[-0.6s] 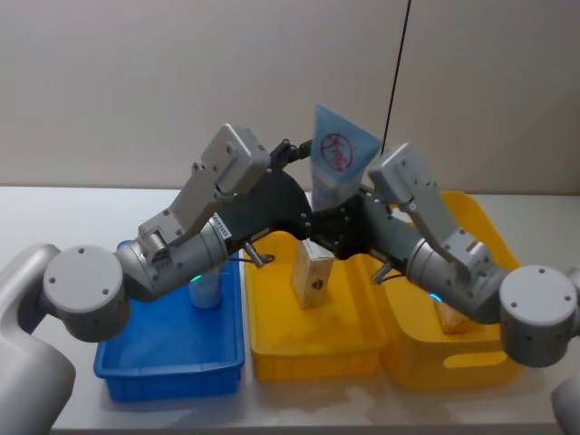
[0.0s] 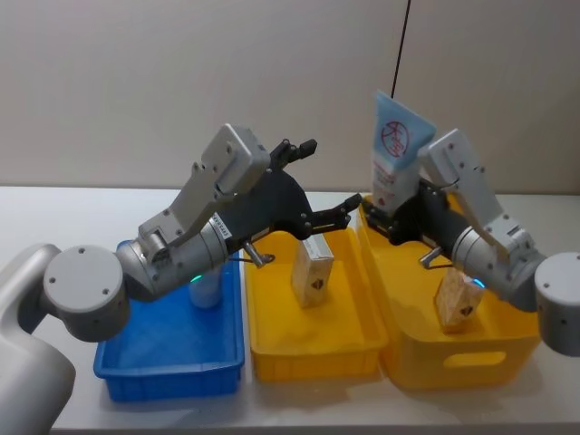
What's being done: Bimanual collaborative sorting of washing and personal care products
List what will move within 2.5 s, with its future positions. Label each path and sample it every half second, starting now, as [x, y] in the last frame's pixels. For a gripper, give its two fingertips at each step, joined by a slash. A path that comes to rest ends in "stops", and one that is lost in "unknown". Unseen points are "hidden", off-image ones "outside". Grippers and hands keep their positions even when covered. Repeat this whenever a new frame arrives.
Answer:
light blue cosmetic tube: [398, 154] [421, 153] [430, 152] [438, 160] [441, 161] [436, 179]
robot's right gripper: [366, 200]/[395, 178] [394, 205]/[422, 186] [406, 206]/[432, 189] [415, 212]/[440, 196] [419, 213]/[444, 198] [421, 213]/[446, 198]

